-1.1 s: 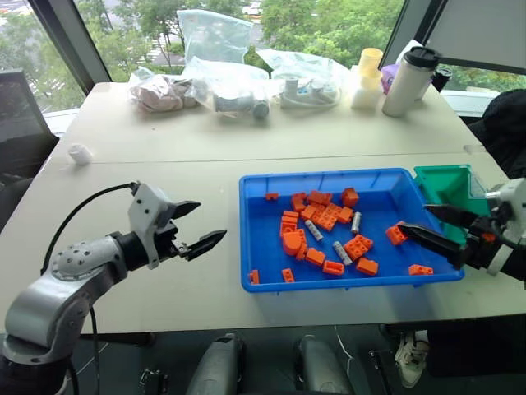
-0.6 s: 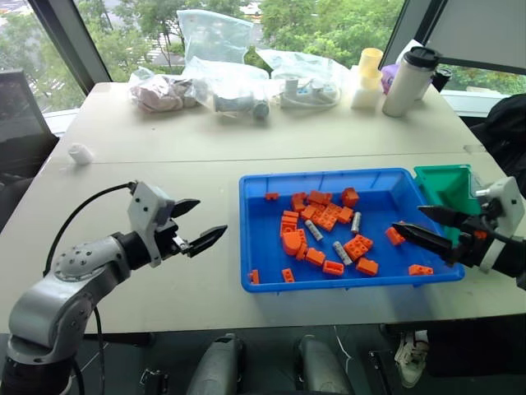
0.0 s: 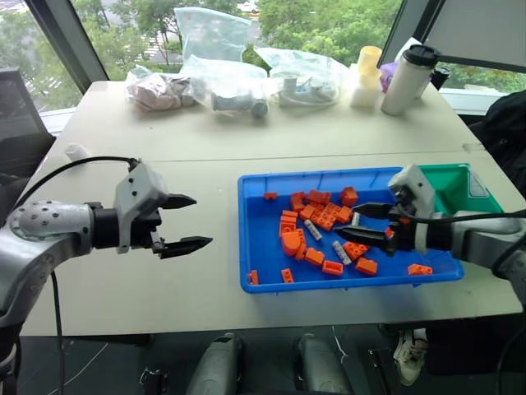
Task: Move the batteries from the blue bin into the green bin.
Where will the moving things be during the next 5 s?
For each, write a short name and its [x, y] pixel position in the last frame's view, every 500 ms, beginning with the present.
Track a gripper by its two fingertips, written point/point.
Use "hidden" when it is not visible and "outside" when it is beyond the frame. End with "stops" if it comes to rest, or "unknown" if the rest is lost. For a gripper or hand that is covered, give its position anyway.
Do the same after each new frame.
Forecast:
grey battery: [314, 230] [315, 229] [315, 228] [367, 205] [455, 182] [448, 214] hidden hidden hidden [458, 219] [451, 214]
grey battery: [342, 253] [342, 253] [342, 253] [340, 252] [336, 250] [336, 250] [342, 253] [342, 253] [350, 231] [410, 163] [445, 187]
square orange brick: [355, 249] [355, 249] [355, 249] [353, 248] [349, 246] [349, 246] [355, 249] [355, 249] [371, 261] [371, 259] [365, 256]
small orange brick: [367, 267] [367, 267] [367, 267] [365, 266] [361, 263] [361, 263] [367, 267] [367, 267] [386, 273] [386, 273] [381, 270]
left gripper: [197, 202]/[213, 239] [210, 206]/[226, 243] [218, 207]/[235, 244] [243, 202]/[258, 241] [271, 196]/[283, 236] [231, 198]/[241, 232] [236, 192]/[245, 231] [238, 203]/[247, 243] [243, 195]/[254, 234] [270, 167]/[284, 204] [303, 170]/[311, 212]
right gripper: [351, 208]/[333, 230] [329, 221]/[318, 236] [321, 222]/[315, 232] [367, 203]/[362, 210] [451, 175]/[442, 182] [436, 167]/[402, 179] [355, 225]/[336, 249] [344, 230]/[325, 257] [350, 224]/[343, 232] [411, 155]/[405, 161] [444, 169]/[435, 176]

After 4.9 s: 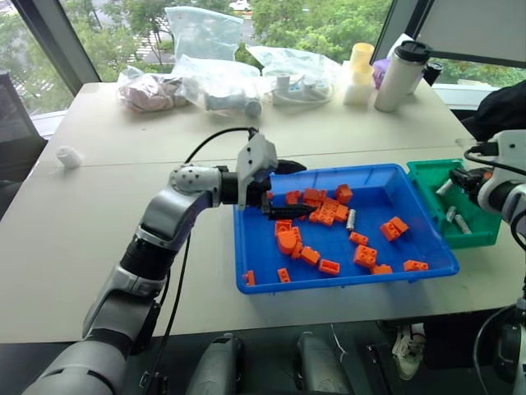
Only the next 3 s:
grey battery: [445, 187] hidden hidden hidden hidden [442, 202] [442, 202]
grey battery: [350, 219] [350, 219] [350, 219] [352, 220] [380, 202] [478, 175] hidden
left gripper: [307, 168]/[316, 209] [286, 179]/[291, 222] [271, 201]/[273, 250] [265, 204]/[271, 247] [276, 195]/[284, 236] [305, 164]/[317, 203] [308, 163]/[321, 201]
right gripper: [452, 170]/[449, 174] [411, 166]/[379, 183] [363, 204]/[347, 230] [354, 208]/[346, 232] [379, 193]/[369, 209] [460, 166]/[445, 172] [467, 172]/[438, 186]

